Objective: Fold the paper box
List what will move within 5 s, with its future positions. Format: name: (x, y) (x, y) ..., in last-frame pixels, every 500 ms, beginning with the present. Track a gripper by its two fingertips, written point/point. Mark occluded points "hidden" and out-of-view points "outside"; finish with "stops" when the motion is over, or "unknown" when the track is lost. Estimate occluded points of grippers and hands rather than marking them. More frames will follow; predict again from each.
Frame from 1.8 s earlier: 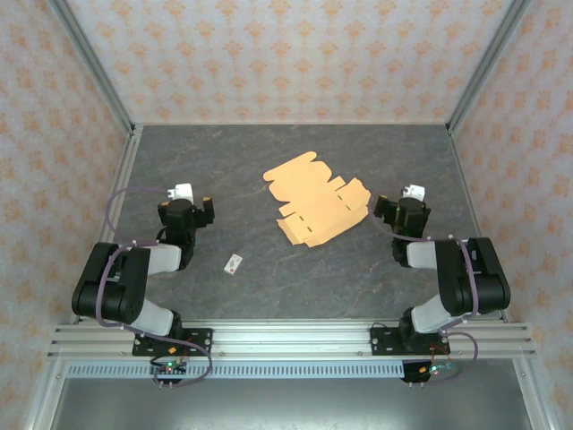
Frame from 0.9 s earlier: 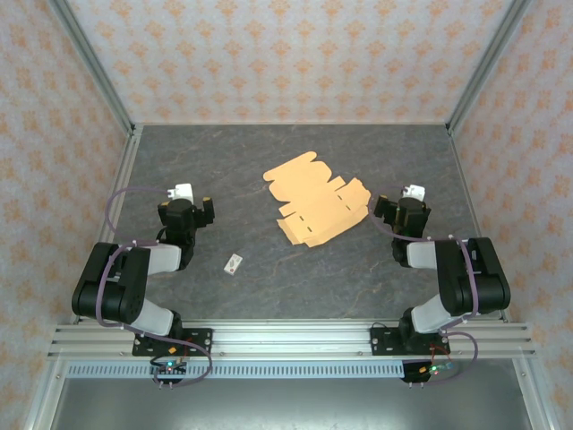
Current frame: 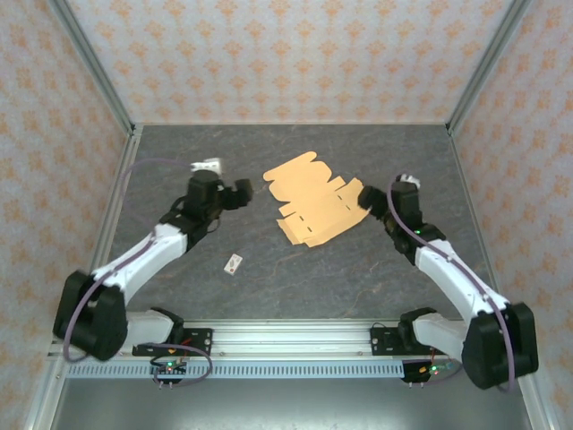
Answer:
tan paper box blank: (317, 200) (317, 200) (317, 199) (317, 198) (311, 201) (308, 194) (307, 191) (308, 191) (303, 192) stops
robot's left gripper: (215, 187)/(244, 183) (272, 175)/(297, 178) (277, 176)/(300, 178) (274, 186)/(296, 188) (256, 185)/(279, 185) (257, 133)/(279, 143) (280, 130)/(292, 150) (294, 149)/(296, 155) (293, 154)/(294, 155) stops
robot's right gripper: (369, 192)/(393, 204) (348, 223)/(363, 234) (344, 222)/(350, 229) (356, 214)/(358, 216) (355, 194)/(355, 194) (343, 159)/(343, 159) (334, 165)/(334, 165) (334, 162)/(334, 162) (329, 168)/(334, 164) (330, 173)/(336, 167) (334, 173)/(345, 160)

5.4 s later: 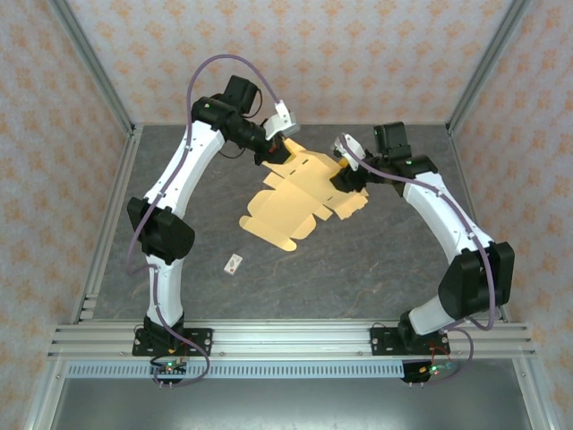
robot's left gripper: (293, 156)/(293, 157) (293, 156)/(293, 157) (293, 156)/(293, 157) (293, 153)/(293, 153) (294, 153)/(294, 153) (294, 152)/(295, 153) (293, 151)/(293, 152) (283, 142)/(290, 151) (246, 162)/(261, 166) (249, 187)/(264, 189) (279, 196)/(288, 194)
robot's right gripper: (331, 178)/(338, 167) (331, 176)/(338, 166) (335, 167)/(337, 164) (333, 164)/(335, 162) (326, 160)/(326, 159) (332, 163)/(334, 160) (336, 165)/(336, 165) (339, 171)/(339, 171) (339, 172)/(339, 172) (340, 177)/(340, 177) (332, 185)/(332, 185)

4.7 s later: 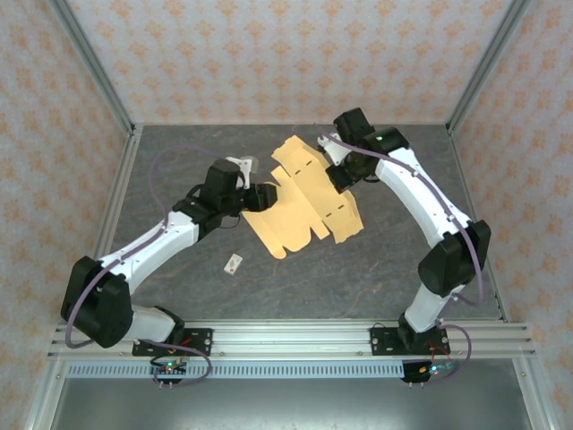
tan paper box blank: (304, 198) (303, 200) (302, 202) (302, 202) (301, 206) (301, 209) (300, 212) stops
robot's left gripper: (262, 192)/(275, 192) (290, 202)/(296, 200) (306, 194)/(308, 193) (304, 198)/(306, 197) (304, 198)/(306, 198) (300, 205)/(301, 204) (300, 206)/(301, 205) (300, 206)/(300, 206) (299, 207)/(300, 207) (299, 210)/(299, 209) (298, 212)/(298, 212)
robot's right gripper: (337, 180)/(337, 180) (331, 183)/(331, 183) (331, 181)/(331, 181) (332, 181)/(332, 181) (331, 184)/(331, 184) (333, 188)/(333, 188) (332, 191)/(332, 191) stops

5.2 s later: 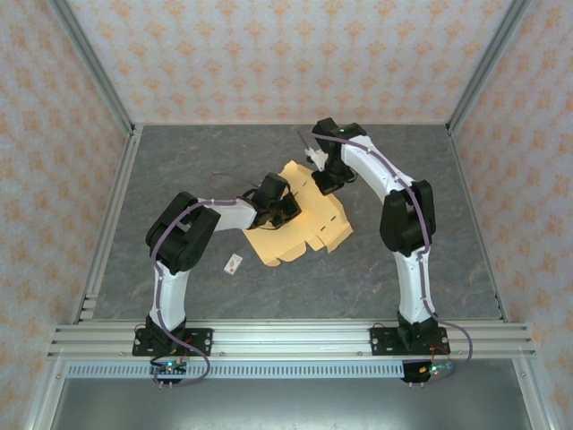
robot's left gripper: (298, 212)/(298, 212) (298, 211)/(298, 211) (296, 209)/(297, 208) (298, 211)/(299, 211) (299, 210)/(300, 210) (299, 210)/(300, 210) (299, 210)/(300, 210) (292, 214)/(297, 211) (276, 224)/(278, 223) (288, 233)/(289, 232) (294, 234)/(295, 233)
robot's right gripper: (327, 192)/(327, 192) (321, 191)/(321, 191) (324, 186)/(324, 186) (322, 187)/(322, 187) (308, 191)/(308, 191) (310, 189)/(310, 189) (308, 190)/(308, 190) (311, 188)/(311, 188) (315, 184)/(315, 184) (317, 175)/(317, 175) (318, 180)/(318, 180)

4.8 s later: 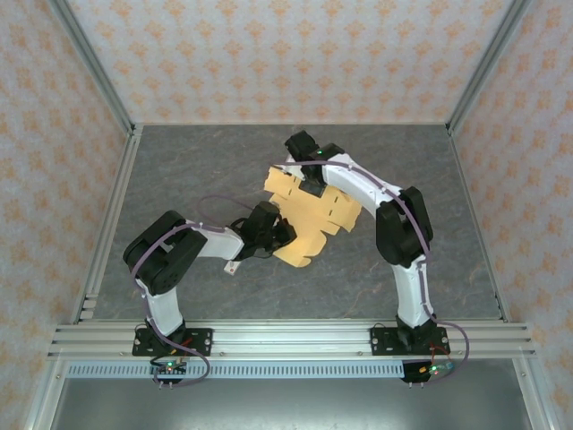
robot's left gripper: (294, 234)/(294, 234) (294, 234)/(295, 233) (295, 233)/(295, 233) (288, 233)/(291, 231) (251, 215)/(258, 211) (230, 190)/(244, 188) (243, 180)/(254, 179) (262, 169)/(271, 164) (271, 173)/(279, 168) (276, 176)/(284, 171) (279, 174)/(285, 168)
robot's right gripper: (318, 180)/(318, 180) (315, 169)/(315, 169) (312, 175)/(312, 175) (310, 178)/(310, 178) (309, 180)/(309, 180) (308, 176)/(308, 176) stops

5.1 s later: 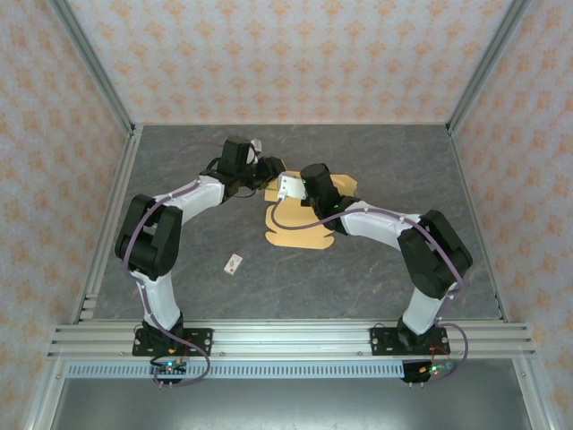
robot's left gripper: (279, 174)/(285, 169) (281, 174)/(285, 167) (280, 175)/(284, 168) (255, 170)/(263, 162) (250, 209)/(259, 204) (258, 202)/(268, 198) (261, 203)/(271, 199) (266, 201)/(274, 197) stops

